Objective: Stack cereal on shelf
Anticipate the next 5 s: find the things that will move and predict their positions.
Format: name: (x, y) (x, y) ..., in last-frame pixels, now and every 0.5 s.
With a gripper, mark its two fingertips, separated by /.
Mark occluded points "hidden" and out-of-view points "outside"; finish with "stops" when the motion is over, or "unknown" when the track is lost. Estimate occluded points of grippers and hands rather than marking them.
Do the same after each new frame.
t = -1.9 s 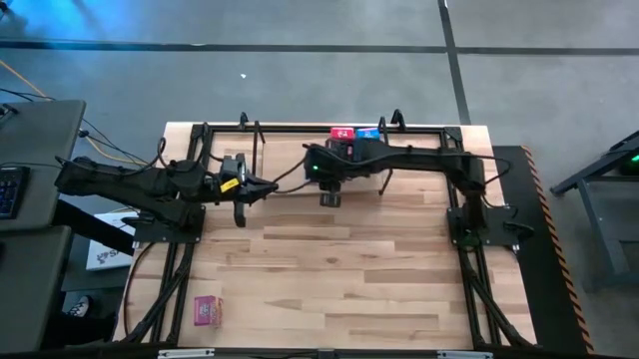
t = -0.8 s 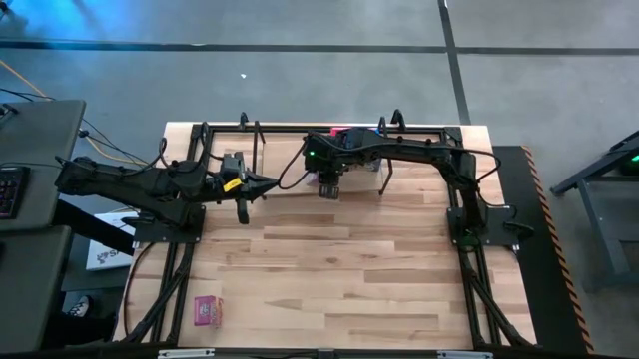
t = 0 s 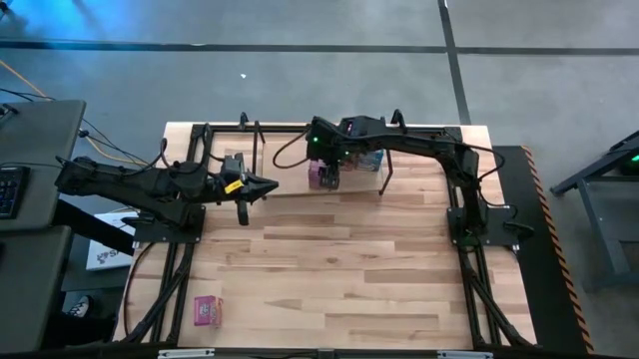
purple cereal box: (321, 177) (321, 177) (321, 177) (321, 177) (321, 177) (321, 177) (321, 176) (319, 170) (316, 166) (312, 162) (307, 157)
robot's left gripper: (279, 184)/(279, 184) (279, 185)/(279, 185) (296, 188)/(296, 188) (334, 206)/(334, 206) (335, 204)/(335, 204) (324, 192)/(324, 192) (332, 189)/(332, 189) (329, 180)/(329, 180) (322, 182)/(322, 182) (317, 175)/(317, 175) (317, 167)/(317, 167)
robot's right gripper: (320, 174)/(323, 159) (336, 173)/(338, 158) (364, 174)/(367, 169) (385, 177)/(385, 177) (385, 178)/(385, 178) (386, 178)/(386, 178) stops

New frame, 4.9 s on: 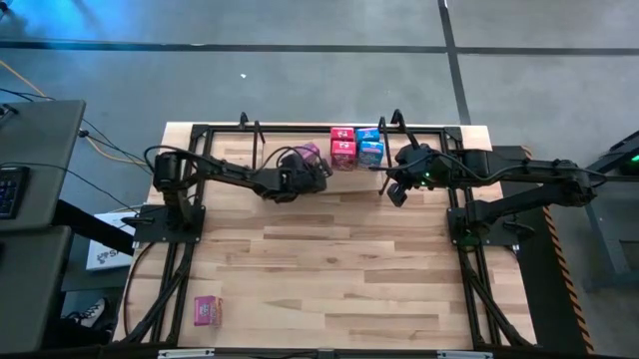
robot's left gripper: (316, 169)/(316, 169) (311, 163)/(311, 163) (304, 176)/(304, 176) (294, 166)/(294, 166) (297, 156)/(297, 156) (300, 151)/(300, 151) (297, 153)/(297, 153) (296, 181)/(296, 181) (294, 219)/(294, 219) (291, 224)/(291, 227) (250, 234)/(256, 250)
robot's right gripper: (386, 173)/(386, 173) (386, 172)/(386, 172) (385, 171)/(385, 171) (384, 169)/(384, 169) (384, 169)/(384, 169) (384, 168)/(384, 168) (384, 169)/(384, 169) (383, 167)/(383, 167) (366, 184)/(366, 184) (368, 198)/(368, 198) (368, 197)/(368, 197)

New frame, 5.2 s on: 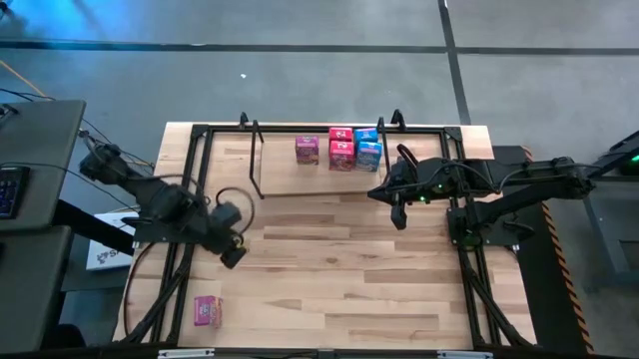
purple cereal box: (208, 311) (208, 311) (208, 311) hidden hidden hidden hidden (263, 265) (287, 224) (310, 178) (307, 172)
robot's left gripper: (231, 242)/(243, 254) (186, 299)/(207, 306) (191, 305)/(212, 308) (190, 307)/(212, 310) (193, 310)/(214, 313) (197, 312)/(218, 315) (201, 312)/(214, 315) (226, 286)/(235, 292) (274, 217)/(280, 224) (298, 169)/(302, 178) (299, 165)/(301, 175)

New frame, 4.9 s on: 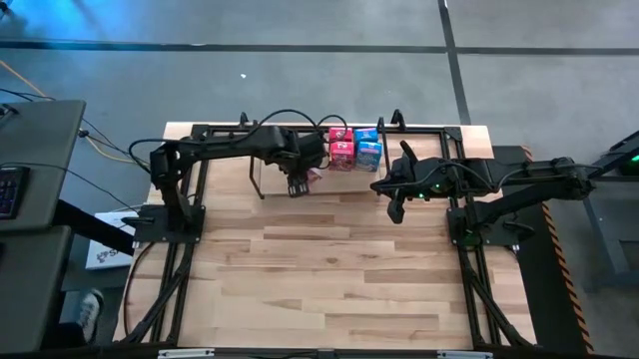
robot's left gripper: (299, 166)/(302, 176) (299, 164)/(300, 174) (305, 163)/(306, 176) (302, 157)/(304, 172) (296, 145)/(300, 162) (288, 148)/(294, 160) (281, 182)/(281, 183) (273, 183)/(273, 183) (253, 186)/(253, 186) (244, 192)/(244, 192) (251, 206)/(251, 206)

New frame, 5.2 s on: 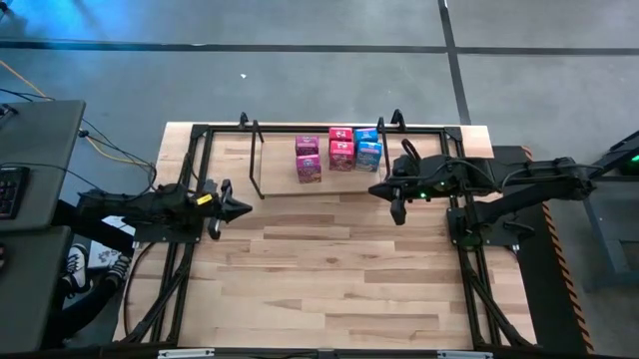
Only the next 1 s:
robot's right gripper: (368, 190)/(368, 190) (392, 192)/(392, 192) (411, 200)/(411, 200)

